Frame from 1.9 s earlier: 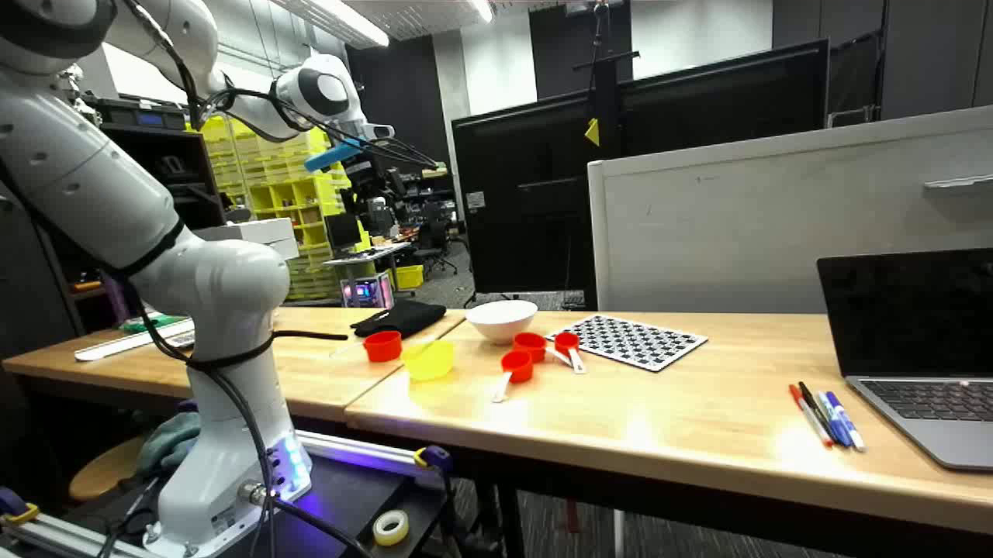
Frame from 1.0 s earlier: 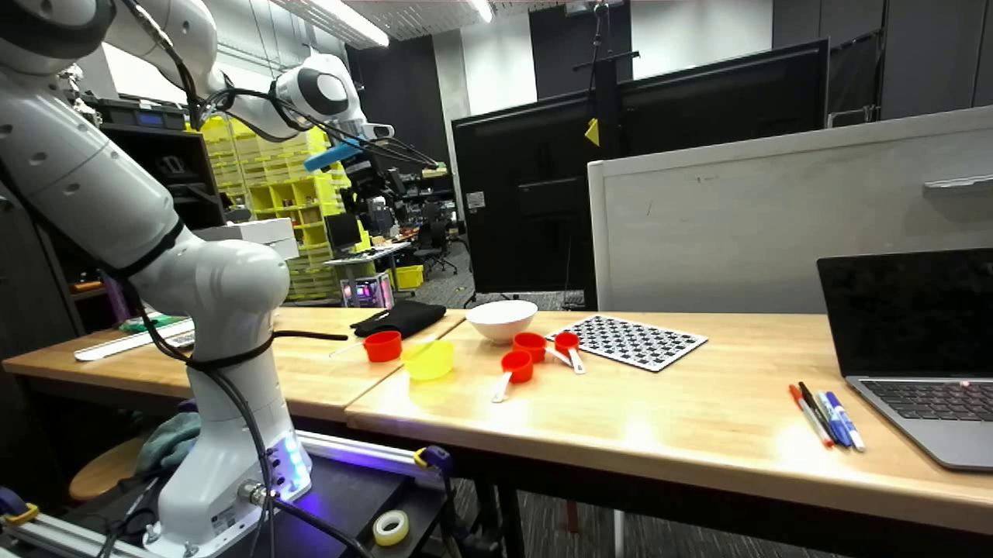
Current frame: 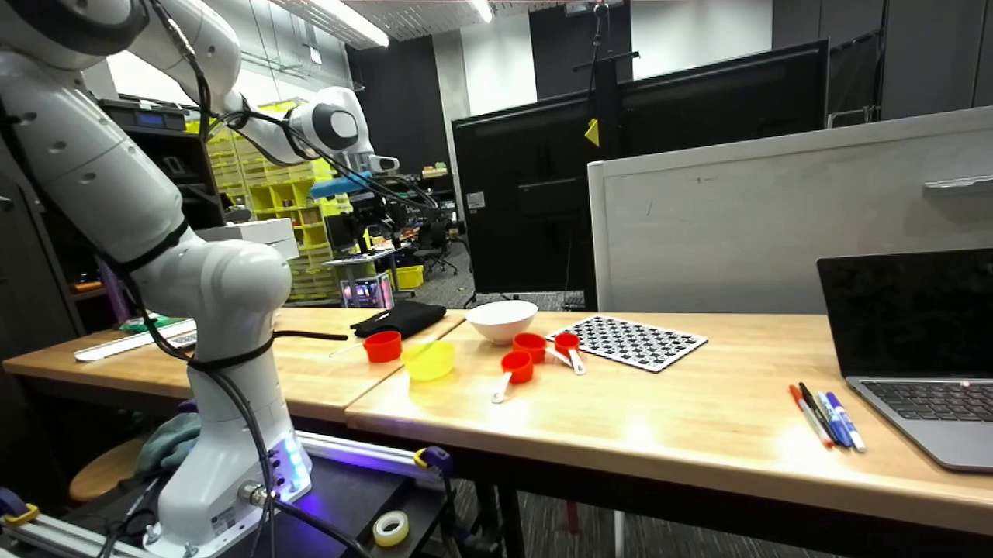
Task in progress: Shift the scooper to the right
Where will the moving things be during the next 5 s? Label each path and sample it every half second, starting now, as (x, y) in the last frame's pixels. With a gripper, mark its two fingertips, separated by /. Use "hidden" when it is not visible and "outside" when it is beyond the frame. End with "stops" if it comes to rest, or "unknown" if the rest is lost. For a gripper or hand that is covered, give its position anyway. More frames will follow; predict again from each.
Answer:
gripper: (397, 248)/(367, 252) (398, 275)/(368, 277) (397, 297)/(368, 297) (390, 310)/(360, 310) (380, 320)/(352, 319) (379, 328)/(351, 327) (380, 338)/(352, 336) (381, 347)/(353, 345) (376, 352)/(361, 351) (370, 349)/(369, 349) (371, 344)/(369, 344)

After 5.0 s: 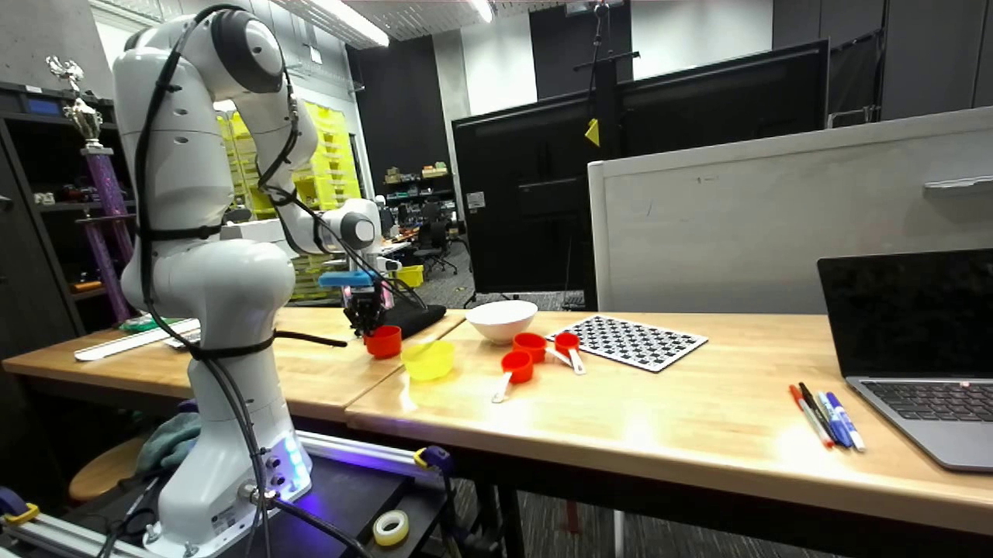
large red measuring scoop: (380, 341) (380, 320) (377, 302) (376, 293) (378, 288) (381, 289) (382, 293) (384, 297) (391, 299) (404, 302) (422, 306)
gripper: (371, 344)/(369, 344) (372, 325)/(370, 326) (369, 307)/(368, 307) (367, 298)/(366, 298) (371, 292)/(369, 292) (374, 294)/(373, 293) (375, 297)/(373, 297) (375, 303)/(374, 303) (381, 301)/(380, 301) (395, 307)/(394, 307) (409, 311)/(407, 311)

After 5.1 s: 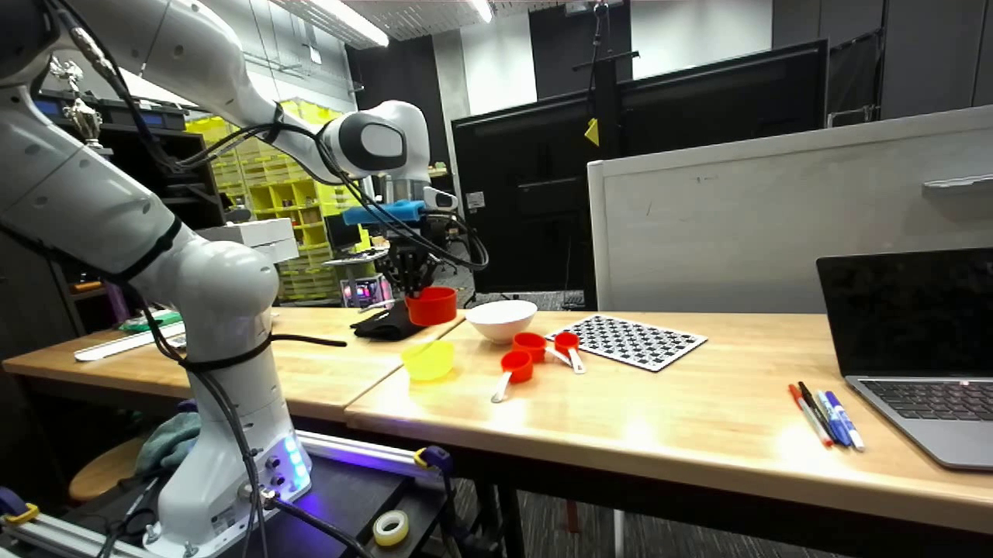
large red measuring scoop: (427, 307) (441, 314) (466, 323) (487, 334) (506, 344) (521, 350) (544, 357) (563, 365) (578, 372) (594, 380) (608, 386)
gripper: (414, 311)/(412, 311) (427, 319)/(425, 319) (448, 331)/(446, 331) (473, 341)/(471, 341) (489, 353)/(486, 354) (506, 358)/(503, 358) (526, 365)/(524, 365) (558, 375)/(556, 376) (583, 390)/(578, 390) (601, 384)/(570, 387) (612, 358)/(563, 366)

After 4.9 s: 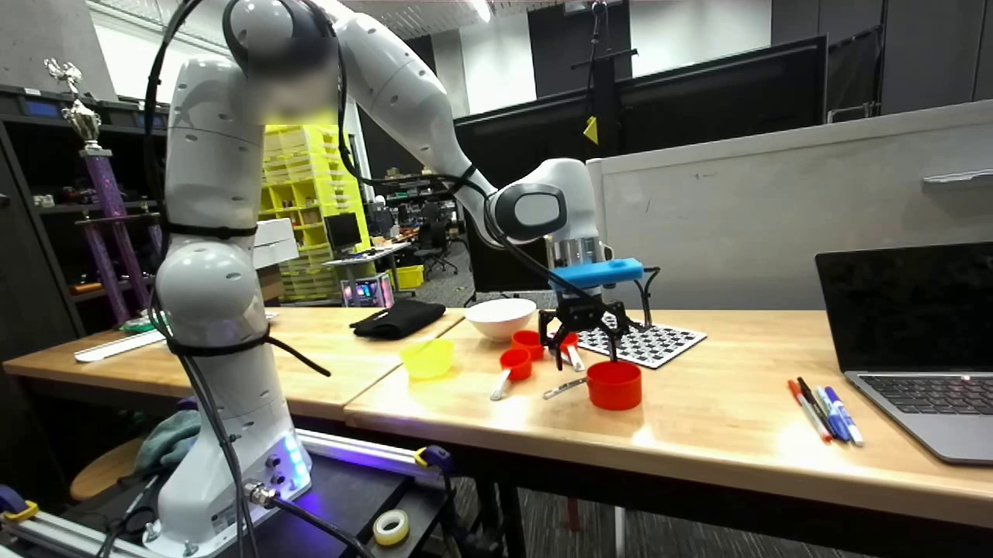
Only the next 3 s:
gripper: (612, 363)/(563, 370) (596, 330)/(546, 338) (549, 301)/(502, 307) (509, 283)/(464, 288) (485, 277)/(442, 282) stops

